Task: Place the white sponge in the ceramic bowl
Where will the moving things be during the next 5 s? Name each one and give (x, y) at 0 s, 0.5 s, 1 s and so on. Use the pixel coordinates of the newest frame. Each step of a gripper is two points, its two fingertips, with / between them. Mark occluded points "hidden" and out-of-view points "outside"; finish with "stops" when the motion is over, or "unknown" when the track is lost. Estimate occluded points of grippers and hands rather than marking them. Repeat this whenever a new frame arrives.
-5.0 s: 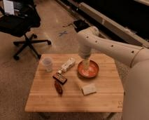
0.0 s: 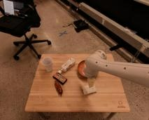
robot's right gripper: (89, 85)/(81, 72) (88, 86)/(81, 72) (88, 87)/(81, 73) (88, 87)/(81, 73) (88, 87)/(81, 74) (88, 88)/(81, 74) (88, 88)/(81, 74) (87, 88)/(81, 74) (87, 88)/(81, 75) (89, 89)/(83, 75) (91, 91)/(84, 77)

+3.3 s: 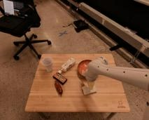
robot's right gripper: (88, 88)/(81, 74) (87, 88)/(81, 75) (88, 89)/(82, 75) (90, 90)/(84, 76) (92, 92)/(86, 78) (93, 93)/(86, 79) (92, 92)/(86, 78) (92, 91)/(85, 78) (92, 91)/(85, 78) (91, 93)/(85, 80) (89, 89)/(86, 84)

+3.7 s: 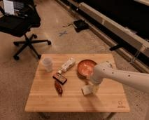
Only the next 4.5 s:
white sponge: (89, 89) (89, 89) (89, 89) (88, 88) (89, 84) (89, 76) (89, 70) (88, 67) (88, 67) (89, 70)
robot's right gripper: (92, 91)/(85, 78) (92, 92)/(85, 79) (90, 92)/(85, 82) (88, 88)/(87, 86) (89, 84)/(87, 79) (89, 76)/(87, 71) (87, 68)/(87, 67) (89, 70)/(85, 64) (90, 71)/(84, 62) (90, 71)/(83, 61)

